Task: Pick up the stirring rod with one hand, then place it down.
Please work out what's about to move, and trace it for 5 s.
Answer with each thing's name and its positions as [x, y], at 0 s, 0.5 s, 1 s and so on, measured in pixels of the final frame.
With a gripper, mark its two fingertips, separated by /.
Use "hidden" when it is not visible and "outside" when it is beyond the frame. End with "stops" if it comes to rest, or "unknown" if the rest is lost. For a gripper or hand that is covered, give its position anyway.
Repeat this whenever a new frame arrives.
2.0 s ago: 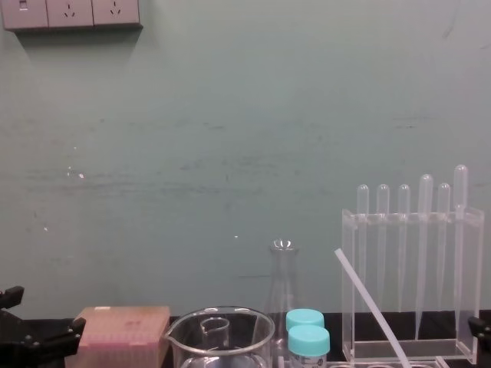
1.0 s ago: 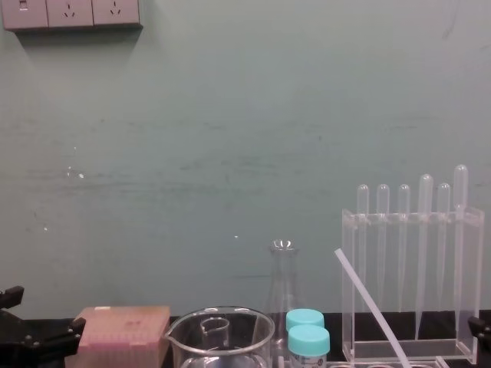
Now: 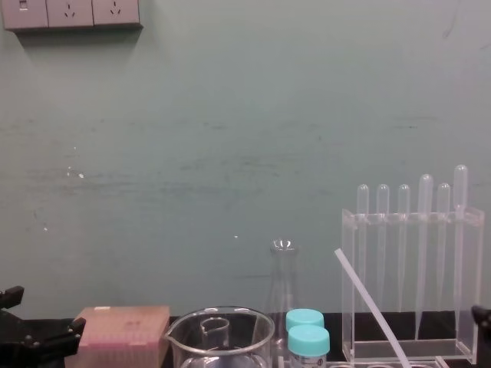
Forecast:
white stirring rod: [387, 334] [387, 334] [387, 334] [387, 334] [387, 334] [387, 334] [388, 332] [388, 330] [379, 215] [404, 198] [408, 205]
right gripper: [476, 314]/[489, 283] [417, 236]/[465, 199] [352, 238]/[396, 208] [327, 276]/[364, 257] [324, 286]/[359, 269] [329, 282]/[354, 270] [336, 277]/[352, 269] [344, 271]/[352, 268] [356, 145]/[364, 143] [385, 126]/[394, 123] [387, 134]/[396, 130]

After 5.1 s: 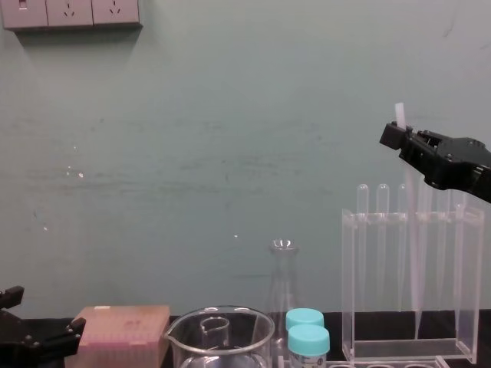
white stirring rod: [408, 207] [407, 205] [407, 205] [407, 205] [407, 205] [407, 205] [407, 205] [407, 205] [407, 205] [406, 206] [404, 220]
right gripper: [387, 136]/[396, 132] [386, 134]/[395, 130] [386, 133]/[395, 129] [386, 133]/[395, 129] [386, 133]/[395, 129] [386, 133]/[395, 129] [386, 133]/[395, 129] [386, 133]/[395, 129] [386, 133]/[395, 129] [385, 134]/[394, 130] [381, 146]/[390, 142]

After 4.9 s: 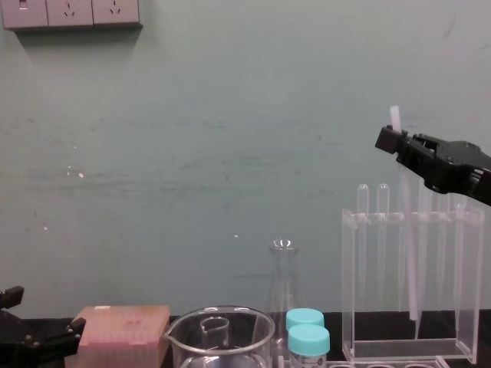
white stirring rod: [404, 213] [404, 248] [395, 283] [390, 304] [389, 316] [387, 329] [387, 333] stops
right gripper: [383, 140]/[391, 136] [376, 174]/[384, 169] [363, 213]/[371, 208] [355, 235]/[364, 228] [351, 245]/[362, 236] [346, 256]/[359, 243] [343, 263]/[361, 243] [349, 213]/[378, 194] [390, 199]/[429, 181] [431, 277]/[474, 252] [432, 279]/[475, 254]

